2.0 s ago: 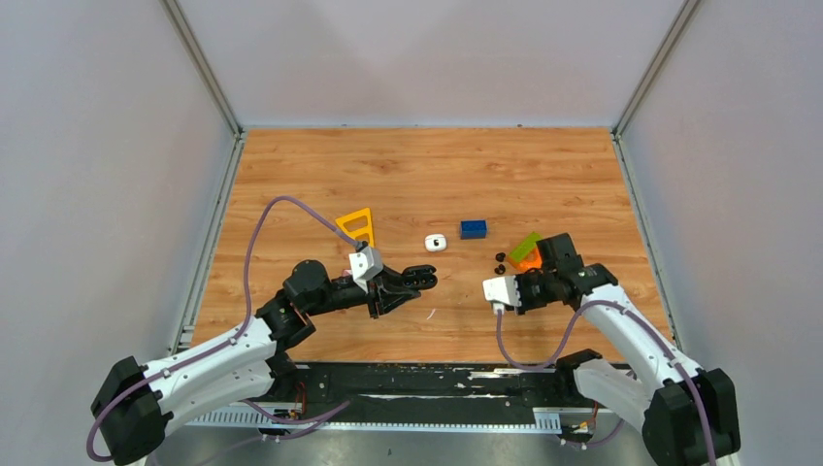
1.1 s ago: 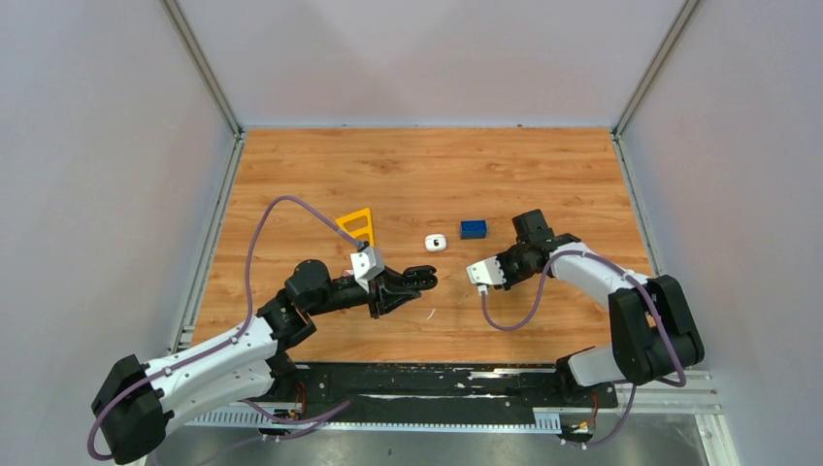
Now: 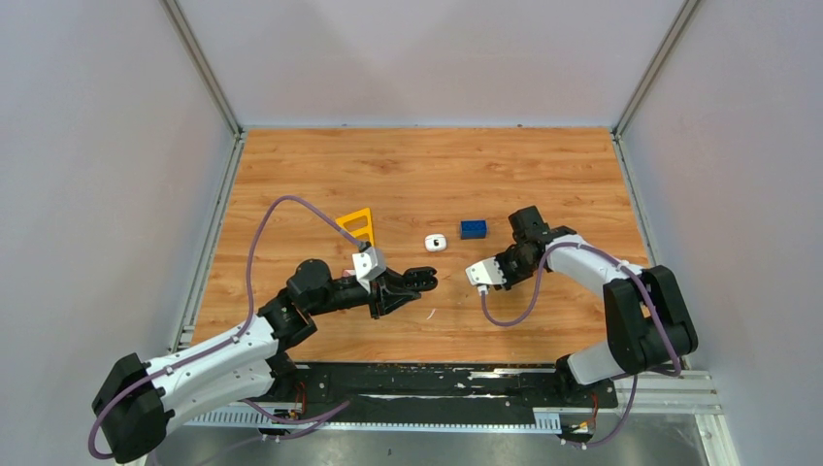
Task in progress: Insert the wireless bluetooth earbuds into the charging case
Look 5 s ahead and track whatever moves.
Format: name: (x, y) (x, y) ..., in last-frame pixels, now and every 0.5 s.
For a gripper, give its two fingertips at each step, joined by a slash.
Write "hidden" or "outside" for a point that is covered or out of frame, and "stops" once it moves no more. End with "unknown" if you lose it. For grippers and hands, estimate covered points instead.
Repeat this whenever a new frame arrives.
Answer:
robot's right gripper: (502, 276)/(500, 270) (499, 269)/(497, 264) (497, 261)/(496, 258) (499, 269)/(498, 266) (502, 277)/(499, 273) (501, 274)/(498, 269) (499, 270)/(497, 267) (496, 263)/(494, 259) (492, 249)/(492, 248) (477, 285)/(476, 283) (450, 314)/(449, 312)

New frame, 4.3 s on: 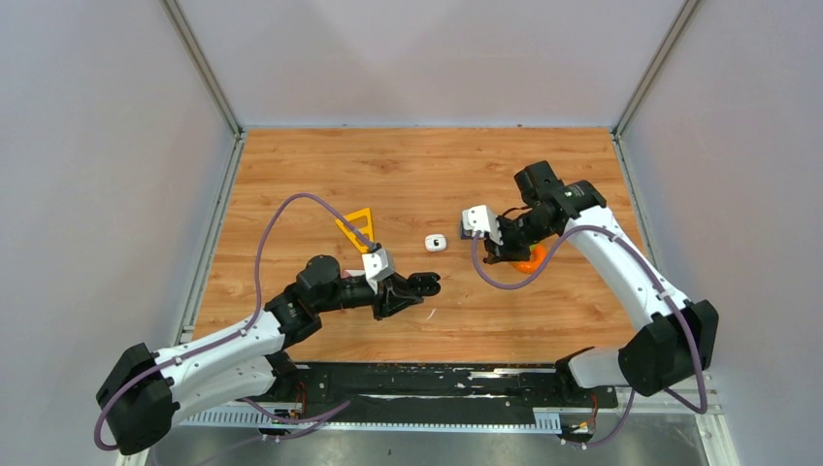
black charging case: (424, 283) (426, 290) (427, 297) stops
robot's left gripper: (420, 289)/(423, 298) (420, 293)/(423, 302) (422, 301)/(423, 311) stops
robot's right gripper: (488, 262)/(488, 260) (460, 311)/(459, 309) (436, 308)/(436, 307) (426, 305)/(426, 304) (423, 305)/(423, 304) (420, 306)/(420, 304) (421, 308)/(421, 304) (432, 309)/(430, 302) (464, 285)/(463, 279) (495, 246)/(495, 243) (498, 246)/(499, 242)

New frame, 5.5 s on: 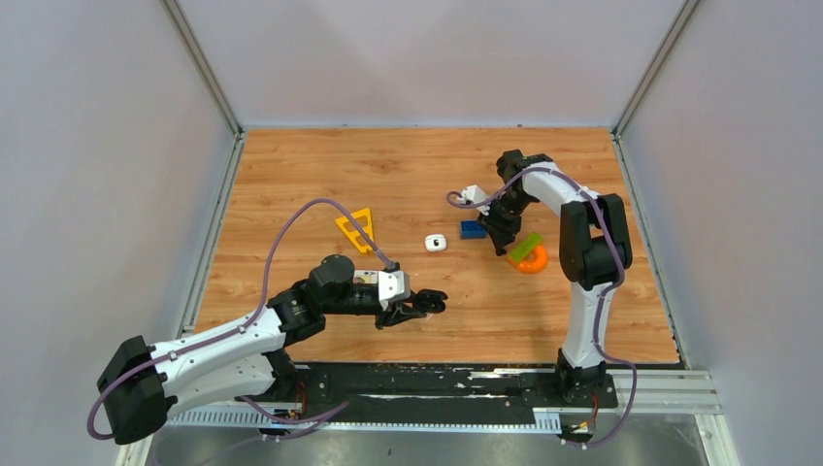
robot's right gripper: (498, 247)/(499, 241) (499, 249)/(501, 242) (501, 251)/(502, 243) (501, 260)/(501, 254) (500, 261)/(500, 258) (503, 257)/(503, 253) (506, 265)/(506, 262) (503, 275)/(501, 269) (502, 272)/(501, 266) (503, 272)/(501, 265) (502, 264)/(501, 260)

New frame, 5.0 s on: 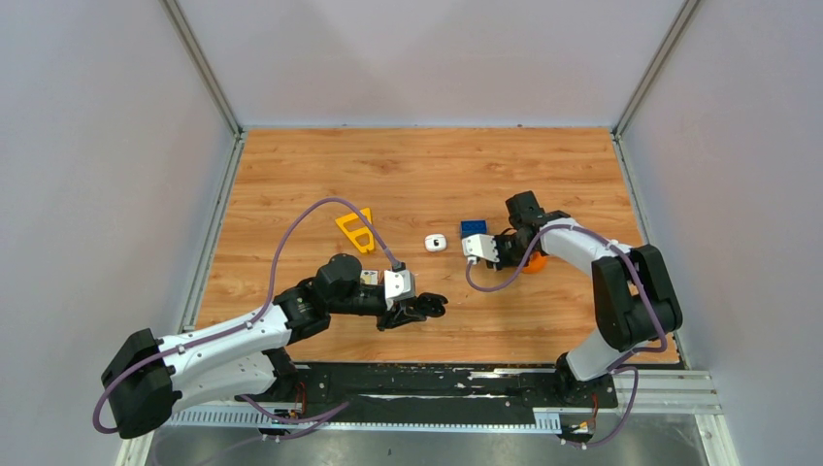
robot's right gripper: (502, 264)/(501, 260) (502, 262)/(502, 260) (483, 266)/(482, 263) (458, 307)/(457, 304) (443, 302)/(443, 300) (442, 305)/(441, 303) (439, 304)/(438, 301) (442, 306)/(441, 301) (444, 306)/(444, 298) (456, 313)/(452, 279) (446, 322)/(440, 289)

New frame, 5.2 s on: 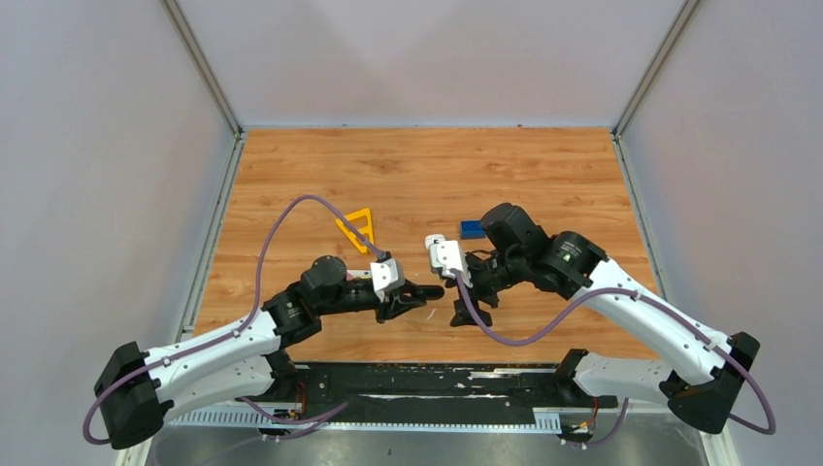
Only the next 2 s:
black charging case: (428, 292) (433, 283) (442, 280) (454, 287) (457, 286)
robot's left gripper: (424, 291)/(426, 301) (425, 290)/(429, 297) (436, 289)/(443, 292) (451, 297)/(460, 298) (412, 271)/(445, 275)
robot's right gripper: (451, 323)/(445, 288) (482, 269)/(499, 239) (502, 280)/(526, 262) (500, 266)/(523, 248) (506, 260)/(531, 245)

